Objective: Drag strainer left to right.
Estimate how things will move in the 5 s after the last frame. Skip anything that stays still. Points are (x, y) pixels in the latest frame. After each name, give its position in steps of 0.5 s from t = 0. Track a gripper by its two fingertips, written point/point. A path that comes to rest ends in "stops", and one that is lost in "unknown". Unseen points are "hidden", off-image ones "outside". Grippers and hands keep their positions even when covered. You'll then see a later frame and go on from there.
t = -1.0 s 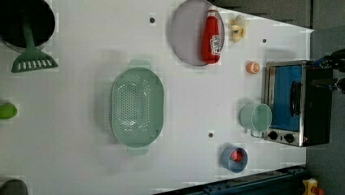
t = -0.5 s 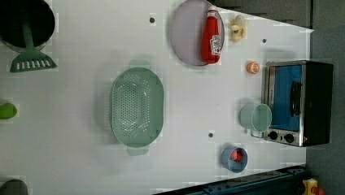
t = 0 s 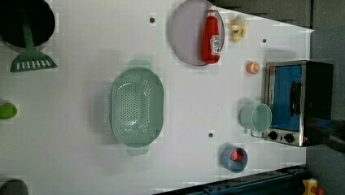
green oval strainer: (137, 107) (137, 107) (138, 107) (138, 108) (140, 110) (150, 108) (162, 106) (181, 103) (201, 101) (211, 102) (223, 102)
black robot gripper: (305, 124)/(322, 143) (194, 117)/(215, 140) (160, 109)/(173, 135) (142, 109)/(152, 135) (144, 102)/(152, 127) (156, 99)/(162, 123) (166, 96)/(170, 120) (183, 95)/(185, 118) (199, 94)/(200, 116) (209, 95)/(212, 116) (222, 94)/(225, 115)

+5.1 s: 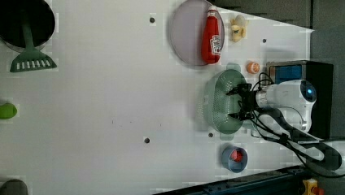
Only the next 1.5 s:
green oval strainer: (226, 102) (235, 100) stops
black robot gripper: (226, 94)/(228, 115) (234, 93)/(236, 113) (258, 90)/(264, 113) (279, 88)/(288, 113)

